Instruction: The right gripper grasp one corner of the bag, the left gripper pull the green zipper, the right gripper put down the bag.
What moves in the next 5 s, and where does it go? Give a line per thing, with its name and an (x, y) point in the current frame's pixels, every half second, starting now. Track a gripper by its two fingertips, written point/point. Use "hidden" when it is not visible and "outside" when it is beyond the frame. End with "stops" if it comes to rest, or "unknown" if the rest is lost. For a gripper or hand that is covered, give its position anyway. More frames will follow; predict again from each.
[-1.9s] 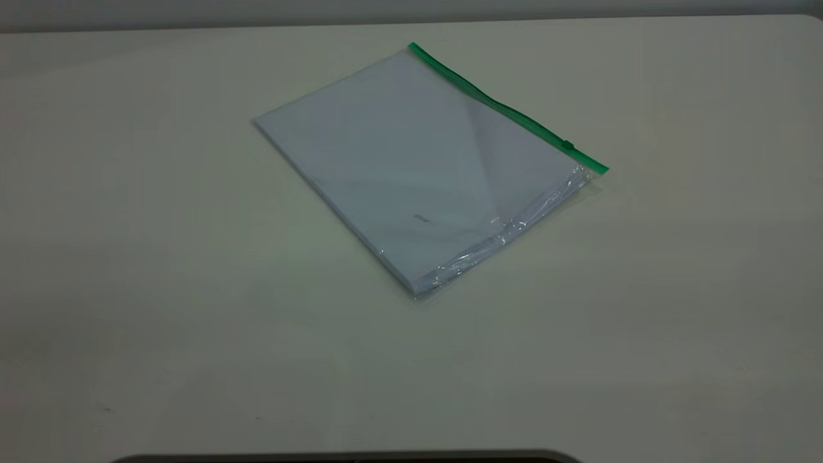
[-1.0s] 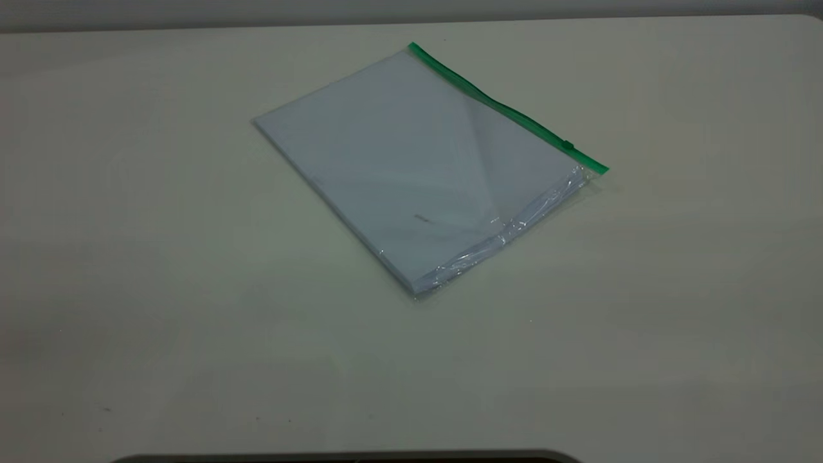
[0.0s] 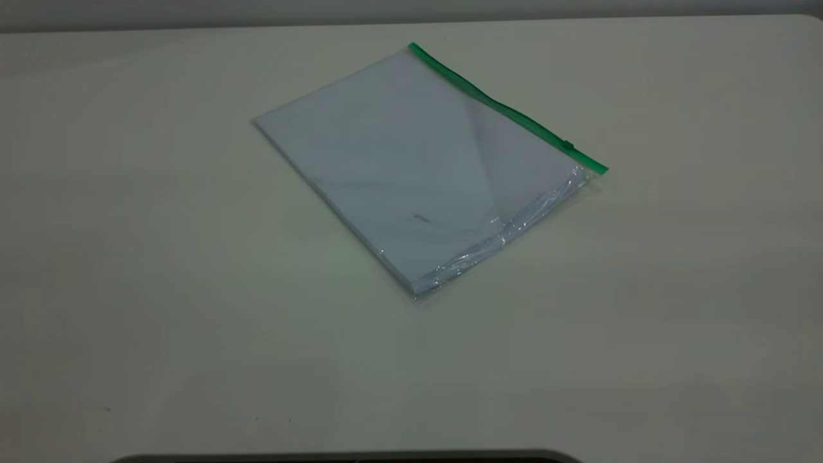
clear plastic bag with green zipper: (423, 165) (423, 165) (423, 165) (423, 165) (423, 165) (423, 165) (423, 165) (423, 164) (415, 158) (405, 176) (321, 247)
robot's right gripper: outside outside outside (675, 68)/(726, 95) (578, 124)/(615, 148) (593, 139)/(623, 165) (578, 165)/(605, 188) (543, 166)/(567, 187) (536, 165)/(538, 167) (531, 152)/(532, 153) (463, 208)/(463, 207)

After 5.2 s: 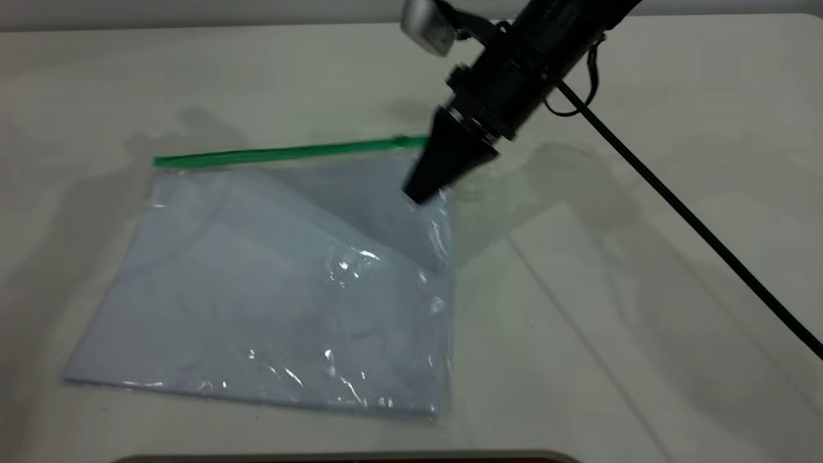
clear plastic bag with green zipper: (282, 278) (271, 222) (268, 200) (262, 200) (259, 200) (259, 201) (259, 201) (271, 198) (291, 194) (314, 189) (337, 179)
robot's left gripper: outside outside (284, 22)/(294, 52) (320, 23)/(324, 59) (351, 45)/(356, 80) (358, 47)/(362, 70) (358, 69)/(362, 89) (365, 74)/(366, 83) (367, 77)/(367, 79) (362, 69)/(362, 71) (316, 64)/(316, 65)
robot's right gripper: (419, 196)/(420, 196) (379, 133)/(381, 133) (374, 119)/(375, 119) (365, 124)/(366, 123) (362, 126)/(362, 125) (361, 126)/(362, 125) (361, 126)/(362, 125) (362, 126)/(362, 125) (371, 120)/(372, 120) (423, 90)/(424, 90) (460, 71)/(461, 71)

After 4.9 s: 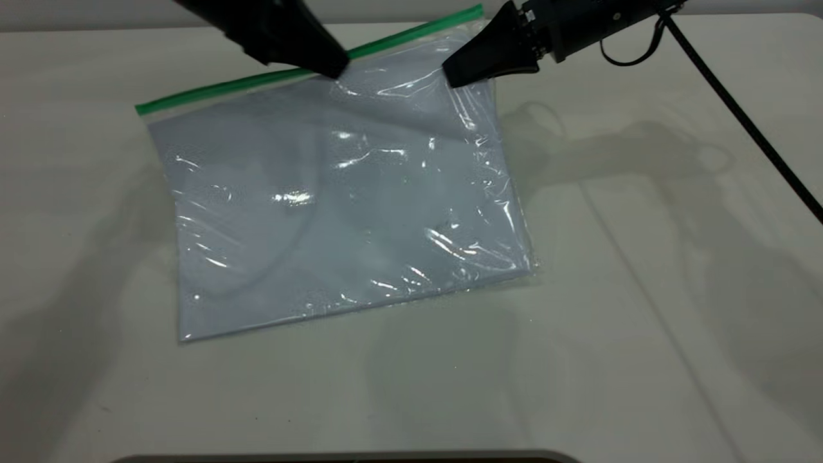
clear plastic bag with green zipper: (336, 181) (342, 174) (364, 176) (379, 188) (392, 201) stops
robot's left gripper: (337, 65)/(338, 66) (255, 77)/(256, 78) (197, 100)/(197, 101) (189, 105)/(190, 108) (179, 73)/(198, 84) outside outside outside outside outside outside
robot's right gripper: (455, 74)/(455, 75) (468, 69)/(468, 69) (479, 70)/(480, 71) (481, 71)/(484, 71) (499, 74)/(527, 79) outside outside outside outside outside outside

